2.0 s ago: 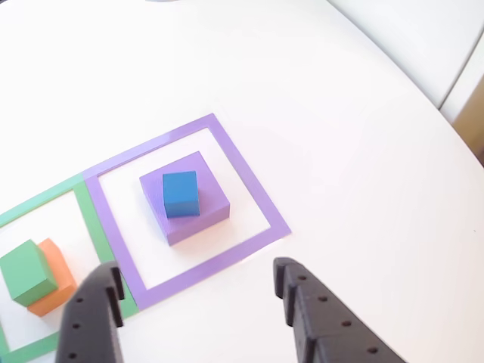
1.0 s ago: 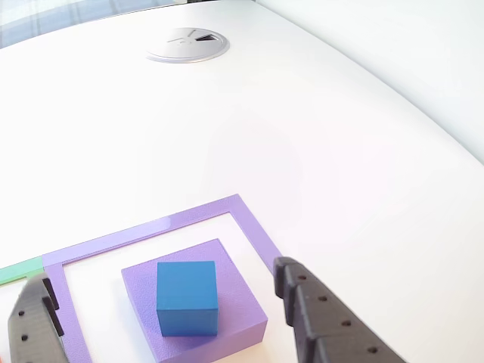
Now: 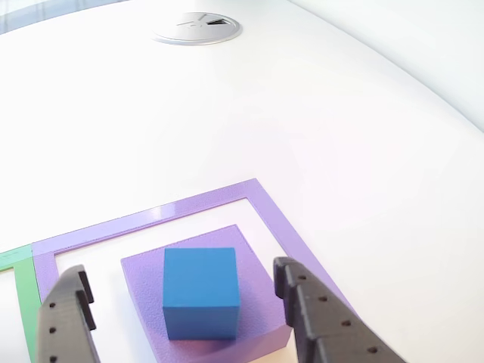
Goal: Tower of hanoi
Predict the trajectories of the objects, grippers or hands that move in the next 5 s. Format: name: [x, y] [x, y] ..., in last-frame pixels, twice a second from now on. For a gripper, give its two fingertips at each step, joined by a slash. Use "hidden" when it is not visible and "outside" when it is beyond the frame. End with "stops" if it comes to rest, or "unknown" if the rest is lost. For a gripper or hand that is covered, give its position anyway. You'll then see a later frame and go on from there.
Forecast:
small blue cube: [201, 293] [227, 294] [238, 295] stops
large purple block: [206, 300] [232, 303] [249, 306] [271, 283] [304, 240] [337, 197] [371, 217] [405, 242] [430, 292] [454, 344] [465, 337]
black robot gripper: [77, 268]/[282, 261] [138, 262]/[282, 261] [180, 260]/[282, 261] [191, 261]/[282, 261] stops

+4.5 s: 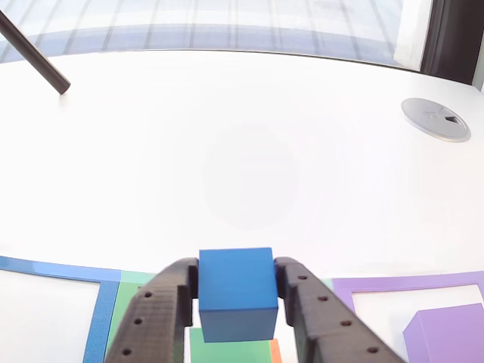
small blue cube: [237, 294] [237, 294] [237, 294] [228, 316] [185, 290] [132, 235] [79, 201] [48, 217] hidden hidden hidden
large purple block: [456, 348] [465, 337] [475, 325] [461, 333] [391, 289] [305, 216] [224, 163] [168, 185] [134, 229] [123, 267] [126, 299]
black robot gripper: [191, 261]/[282, 261] [191, 261]/[282, 261] [191, 261]/[282, 261] [108, 265]/[282, 261] [168, 265]/[282, 261] [232, 264]/[282, 261] [235, 265]/[282, 262] [182, 272]/[282, 261] [52, 289]/[282, 261] [0, 303]/[282, 261] [0, 316]/[282, 261]

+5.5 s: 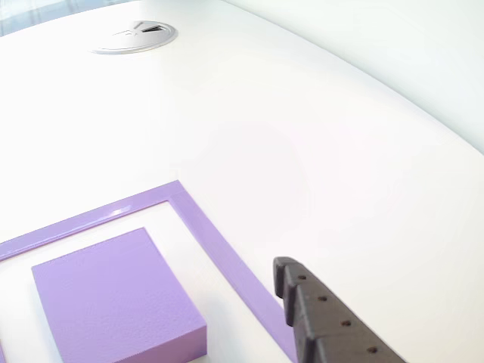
large purple block: [119, 308] [146, 297] [160, 289] [177, 292] [188, 289] [194, 286] stops
black robot gripper: [0, 318]/[282, 261] [0, 315]/[282, 261] [0, 304]/[282, 261] [19, 288]/[282, 261] [67, 274]/[282, 261] [96, 265]/[282, 261] stops

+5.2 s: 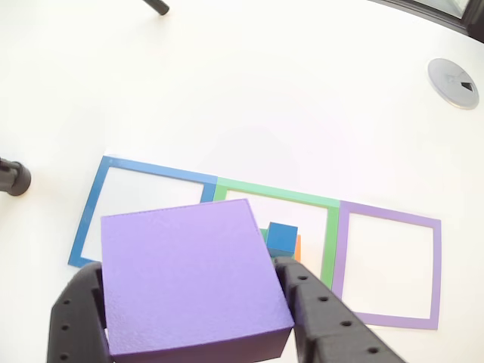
small blue cube: [281, 240] [363, 267] [444, 306] [482, 312] hidden hidden hidden hidden [395, 340] [355, 311] [290, 264]
large purple block: [194, 286] [194, 286] [194, 286] [194, 286] [194, 286] [194, 286] [191, 290] [179, 335] [160, 316] [139, 278] [118, 253]
black robot gripper: [96, 265]/[282, 261] [96, 265]/[282, 261] [96, 265]/[282, 261] [96, 265]/[282, 261] [96, 265]/[282, 261] [96, 265]/[282, 261] [77, 268]/[282, 261] [60, 271]/[282, 261] [156, 266]/[282, 261] [221, 263]/[282, 261] [228, 263]/[282, 261]

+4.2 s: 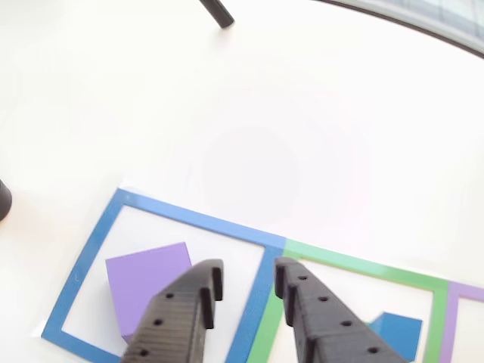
small blue cube: [395, 340] [329, 292] [263, 245] [213, 227] [185, 274] [175, 292] [177, 292] [213, 273] [238, 291] stops
large purple block: [151, 293] [131, 268] [110, 243] [79, 240] [23, 290] [0, 312] [0, 315] [0, 293] [0, 304] [10, 327] [21, 351]
black robot gripper: [216, 262]/[282, 261] [224, 263]/[282, 261] [231, 263]/[282, 261] [204, 266]/[282, 261] [83, 274]/[282, 261] [34, 278]/[282, 261] [34, 278]/[282, 261] [81, 268]/[282, 261] [135, 262]/[283, 261] [160, 261]/[283, 261] [186, 261]/[284, 261]

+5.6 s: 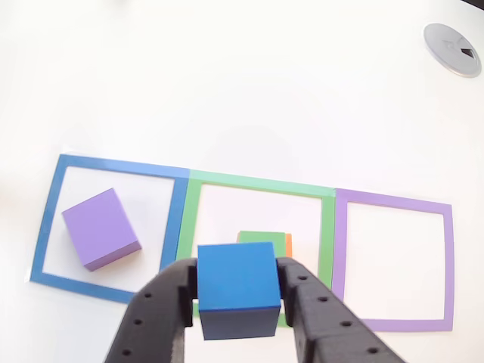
small blue cube: [238, 290] [238, 290] [238, 290] [238, 290] [238, 290] [238, 290] [238, 290] [238, 289] [221, 318] [160, 306] [107, 219]
large purple block: [101, 229] [180, 190] [225, 191] [222, 229] [205, 283] [205, 321] [221, 322] [220, 320] [207, 336] [156, 312] [112, 234]
black robot gripper: [191, 261]/[284, 261] [191, 262]/[284, 262] [191, 262]/[284, 262] [191, 260]/[284, 260] [191, 261]/[284, 261] [191, 261]/[284, 260] [191, 261]/[284, 261] [157, 262]/[283, 261] [105, 264]/[283, 261] [154, 264]/[282, 261] [233, 264]/[282, 261]

